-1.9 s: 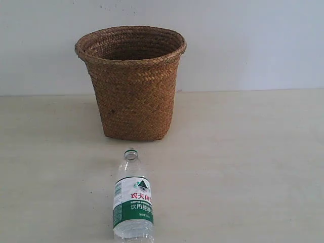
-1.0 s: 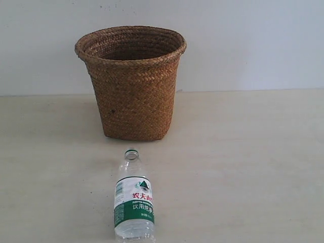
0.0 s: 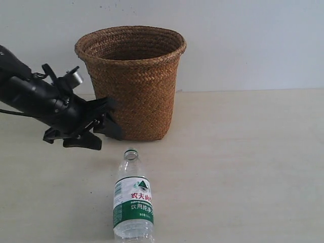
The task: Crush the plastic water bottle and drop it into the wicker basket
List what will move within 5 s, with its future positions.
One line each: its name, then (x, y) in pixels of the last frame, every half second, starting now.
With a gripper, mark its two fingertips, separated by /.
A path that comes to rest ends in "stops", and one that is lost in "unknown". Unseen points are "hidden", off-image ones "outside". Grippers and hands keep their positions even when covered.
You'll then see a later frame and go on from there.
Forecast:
clear plastic water bottle with green and white label: (133, 201) (133, 201) (134, 202) (128, 208) (132, 199) (111, 205) (90, 210) (101, 198) (112, 195) (105, 210) (108, 213)
robot's left gripper: (101, 146)/(123, 136) (121, 156)/(141, 149) (118, 159)/(138, 154) (120, 167)/(133, 165) (109, 157)/(123, 149) (59, 182)/(72, 165) (17, 203)/(29, 184) (37, 188)/(48, 170) (40, 193)/(62, 175) (39, 170)/(39, 199) (43, 165)/(30, 193)

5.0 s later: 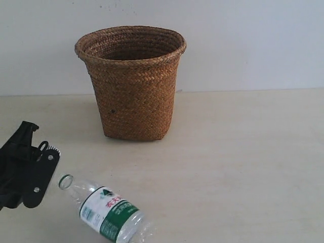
clear plastic water bottle with green and white label: (108, 213) (109, 211) (108, 213) (110, 214) (111, 215) (113, 215) (118, 207) (119, 206) (118, 210) stops
robot's left gripper: (43, 165)/(30, 193) (55, 152)/(42, 177) (66, 162)/(53, 188) (78, 172)/(64, 197) (81, 168)/(67, 192) (84, 173)/(69, 197) (75, 183)/(68, 194) (64, 178)/(59, 191) (56, 159)/(45, 189) (67, 169)/(53, 199) (77, 173)/(62, 201)

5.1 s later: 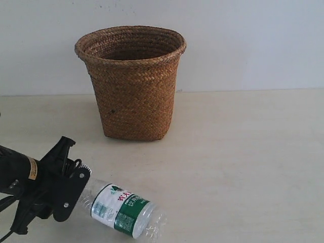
clear plastic water bottle with green and white label: (118, 210) (120, 207) (122, 188) (119, 192) (115, 203) (115, 208) (116, 207) (116, 204) (118, 200) (119, 198) (121, 197)
robot's left gripper: (77, 175)/(62, 203) (78, 179)/(69, 198) (74, 179)/(71, 198) (61, 194)/(61, 214) (60, 197)/(55, 217) (62, 201)/(57, 221) (62, 201)/(57, 221) (62, 196)/(57, 216) (64, 194)/(60, 214) (65, 193)/(61, 213) (66, 191)/(62, 211)
robot's right gripper: outside outside outside outside outside outside outside (297, 133)/(297, 133) (207, 148)/(207, 148) (150, 164)/(150, 164) (141, 179)/(141, 179)

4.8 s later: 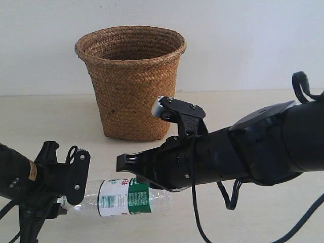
clear plastic water bottle with green and white label: (120, 197) (123, 197) (126, 197) (127, 197) (127, 198) (127, 198) (127, 199) (129, 198) (128, 199) (127, 202) (127, 202)
robot's left gripper: (66, 191)/(62, 211) (70, 192)/(66, 212) (74, 191)/(71, 211) stops
robot's right gripper: (139, 174)/(139, 174) (144, 185)/(144, 185) (151, 192)/(151, 192) (152, 203)/(152, 203) (151, 208)/(151, 208) (150, 213)/(150, 213) (149, 208)/(149, 208) (134, 180)/(134, 180) (129, 192)/(129, 192) (131, 204)/(131, 204) (129, 209)/(129, 209)

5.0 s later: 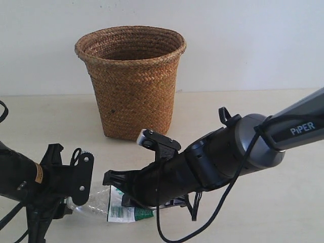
clear plastic water bottle with green and white label: (127, 202) (130, 196) (130, 196) (130, 196) (132, 191) (134, 183) (137, 153) (151, 159) (153, 124) (144, 129) hidden
robot's left gripper: (73, 192)/(70, 212) (75, 190)/(72, 209) (75, 190)/(72, 209) (75, 190)/(72, 209) (77, 186)/(74, 205) (81, 181)/(79, 200) (81, 141)/(80, 161) (77, 145)/(80, 167) (91, 142)/(88, 166) (71, 95)/(71, 117) (83, 101)/(85, 120)
robot's right gripper: (129, 209)/(129, 209) (163, 155)/(163, 155) (229, 106)/(229, 106) (242, 120)/(242, 120) (247, 113)/(247, 113) outside stops

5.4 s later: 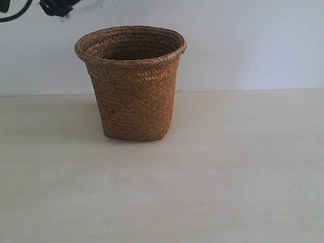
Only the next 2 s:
robot's left gripper: outside/(76, 1) outside/(64, 39) (44, 60)/(75, 100) (56, 121)/(58, 124) outside

